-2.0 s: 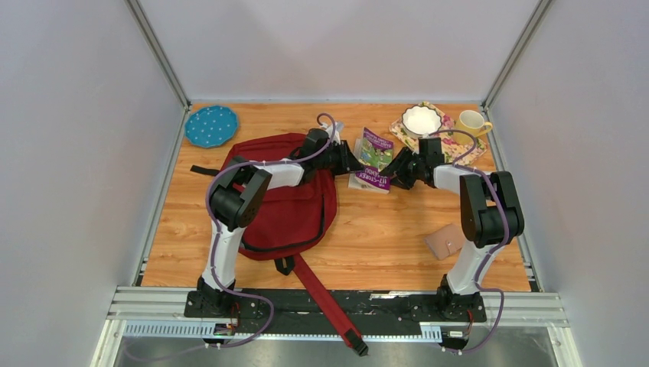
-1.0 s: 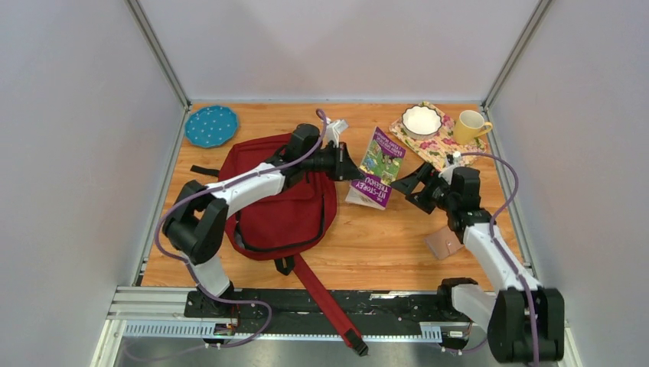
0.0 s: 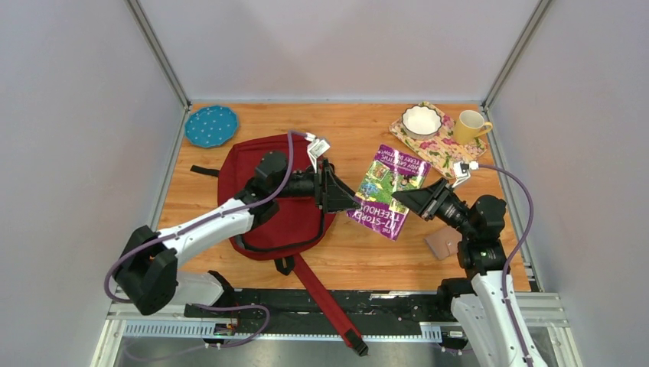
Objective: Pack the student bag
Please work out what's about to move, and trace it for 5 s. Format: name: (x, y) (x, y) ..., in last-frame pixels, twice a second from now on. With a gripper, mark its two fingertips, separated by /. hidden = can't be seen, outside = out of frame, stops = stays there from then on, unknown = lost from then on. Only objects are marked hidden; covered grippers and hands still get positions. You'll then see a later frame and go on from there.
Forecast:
purple paperback book: (388, 192) (387, 198) (385, 204) (380, 209) (359, 204) (337, 199) (320, 193) (319, 185) stops
robot's left gripper: (357, 196)/(361, 204) (349, 191)/(355, 200) (357, 197)/(361, 205) (367, 201)/(364, 206) (364, 207)/(363, 207) (355, 208)/(355, 210) (308, 196)/(310, 196) (305, 189)/(305, 190) (302, 194)/(303, 194) (302, 193)/(302, 193) (309, 191)/(309, 191)
robot's right gripper: (393, 193)/(394, 194) (393, 205)/(394, 206) (392, 205)/(392, 206) (388, 212)/(388, 211) (383, 214)/(383, 213) (387, 201)/(400, 203) (389, 212)/(398, 220) (344, 232)/(354, 236) (332, 211)/(340, 215) (341, 207)/(349, 213) (329, 209)/(335, 213)

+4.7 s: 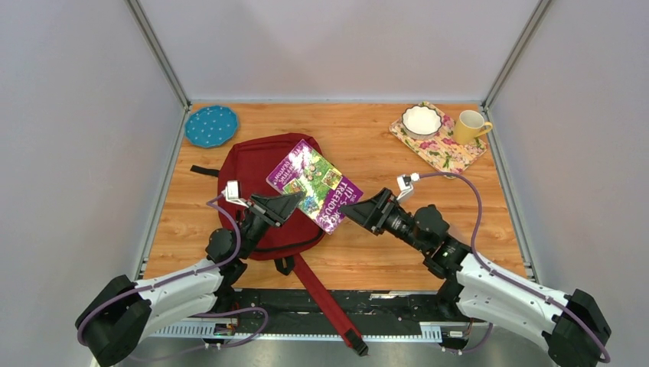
purple paperback book: (314, 187) (320, 187) (337, 188) (368, 198) (363, 209) (366, 207) (369, 206) stops
robot's left gripper: (303, 191)/(303, 191) (309, 191)/(309, 191) (313, 189)/(319, 190) (274, 211)/(293, 219) (278, 222)/(293, 238) (284, 237)/(284, 237) (278, 221)/(286, 232) (277, 226)/(289, 244) (285, 221)/(296, 242) (278, 238)/(288, 258) (279, 244)/(279, 244)
robot's right gripper: (339, 208)/(348, 213) (330, 208)/(334, 210) (345, 210)/(346, 210) (371, 217)/(374, 219) (366, 225)/(369, 227) (368, 222)/(371, 224) stops

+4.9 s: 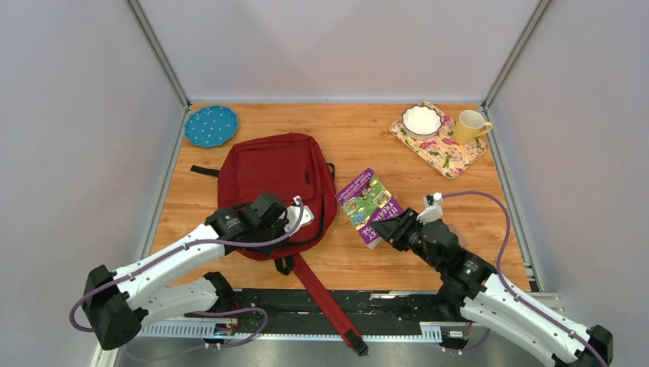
purple paperback book: (370, 208) (376, 208) (392, 207) (382, 222) (354, 231) (326, 226) (307, 220) (298, 220) (294, 216) hidden hidden
red backpack: (277, 197) (279, 197) (291, 206) stops
robot's left gripper: (278, 244)/(279, 245) (292, 242)/(292, 242) (327, 231)/(327, 231) (307, 194)/(307, 194) (311, 186)/(311, 186) (312, 189)/(312, 189) (312, 193)/(312, 193) (309, 197)/(309, 197) (312, 200)/(312, 200) (314, 204)/(314, 204) (317, 207)/(317, 207)
robot's right gripper: (372, 224)/(375, 226) (378, 225)/(381, 227) (392, 225)/(395, 227) (397, 235)/(399, 238) (361, 247)/(363, 250) (335, 234)/(337, 237) (296, 222)/(298, 225) (296, 221)/(307, 235) (292, 224)/(293, 225) (298, 212)/(305, 220) (295, 221)/(298, 223)

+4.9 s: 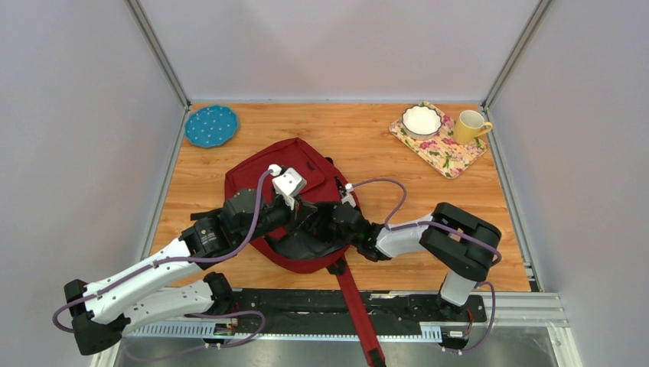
robot's left gripper: (317, 207)/(317, 207) (313, 207)/(313, 207) (312, 209)/(312, 209) (310, 210)/(310, 210) (305, 208)/(305, 208) (306, 209)/(306, 209) (308, 213)/(308, 213) (319, 230)/(326, 237) (277, 214)/(295, 220) (258, 233)/(278, 233) (259, 234)/(278, 233)
robot's right gripper: (297, 222)/(300, 225) (295, 210)/(300, 214) (305, 220)/(309, 223) (298, 211)/(308, 216) (322, 213)/(339, 215) (355, 217)/(374, 221) (350, 225)/(350, 225) (359, 220)/(359, 220) (372, 211)/(372, 211) (367, 207)/(385, 210) (349, 208)/(361, 209)

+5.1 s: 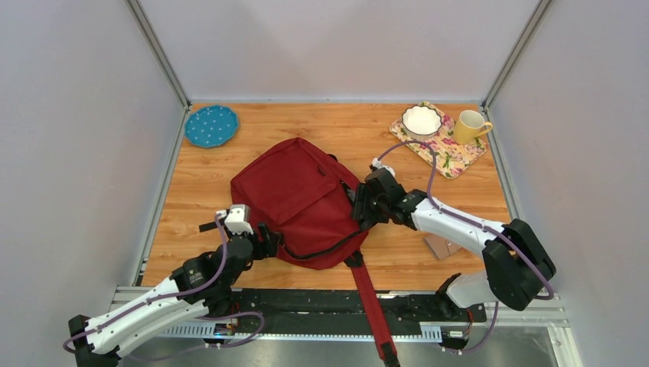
robot's left gripper: (259, 234)/(278, 233) (260, 235)/(279, 235) (260, 235)/(280, 235) (260, 234)/(280, 235) (256, 233)/(276, 234) (247, 232)/(271, 231) (241, 219)/(261, 212) (253, 235)/(269, 228) (257, 242)/(272, 235) (266, 238)/(267, 237) (267, 235)/(267, 235)
robot's right gripper: (352, 214)/(367, 216) (342, 226)/(356, 230) (338, 224)/(349, 229) (341, 193)/(344, 193) (362, 209)/(381, 208) (325, 227)/(339, 224) (320, 233)/(334, 230) (315, 236)/(329, 233) (292, 243)/(306, 239) (280, 247)/(292, 244) (278, 240)/(289, 239)

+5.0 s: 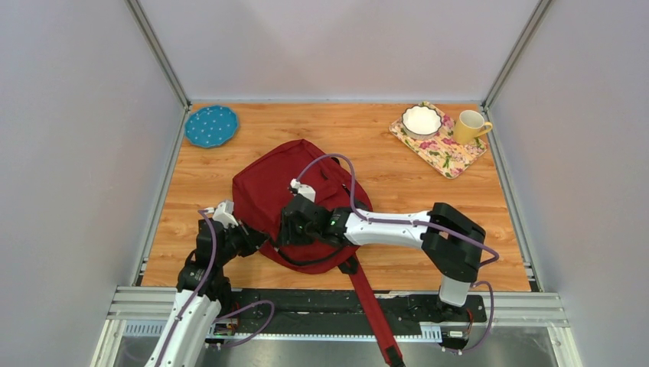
robot's left gripper: (268, 235)/(268, 235) (268, 235)/(268, 235) (269, 234)/(269, 234) (269, 233)/(269, 233) (268, 232)/(268, 232) (267, 233)/(277, 229) (268, 247)/(279, 240) (269, 245)/(279, 237) (278, 250)/(290, 244) (268, 257)/(282, 250) (277, 238)/(287, 230)
robot's right gripper: (278, 240)/(289, 239) (276, 233)/(282, 232) (281, 232)/(281, 232) (287, 247)/(287, 247) (296, 255)/(296, 255) (306, 255)/(306, 255) (302, 253)/(302, 253) stops

